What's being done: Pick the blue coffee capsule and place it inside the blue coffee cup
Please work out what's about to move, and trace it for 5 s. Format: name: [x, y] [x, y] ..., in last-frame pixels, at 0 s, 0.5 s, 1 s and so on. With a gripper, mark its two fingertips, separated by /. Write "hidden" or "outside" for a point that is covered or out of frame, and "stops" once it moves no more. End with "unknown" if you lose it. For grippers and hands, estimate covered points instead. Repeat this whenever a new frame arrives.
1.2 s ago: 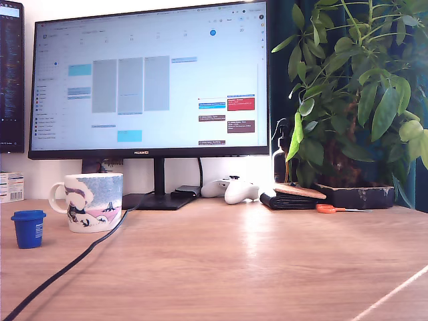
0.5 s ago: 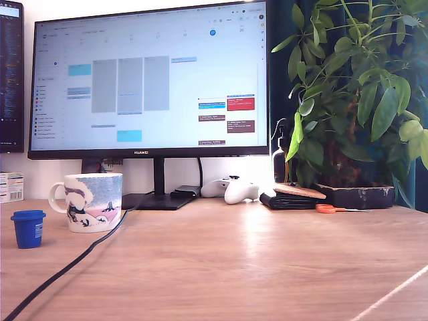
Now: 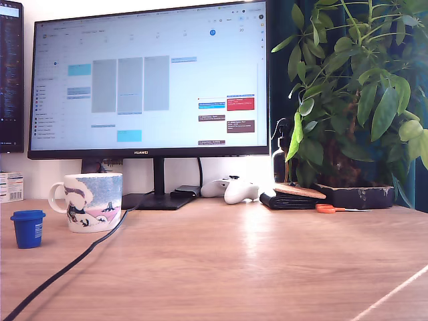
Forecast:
blue coffee capsule: [29, 229] [29, 229] [29, 229] [29, 229] [44, 215] [83, 182] [90, 171] [89, 165] [88, 162] hidden hidden
gripper: outside outside outside/[12, 198] [0, 219]/[39, 215] [28, 232]/[49, 229] [81, 196]/[92, 187] [118, 140]/[128, 134] [97, 160]/[110, 158] [89, 166]/[114, 163] [85, 105]/[96, 103] [31, 96]/[32, 96]

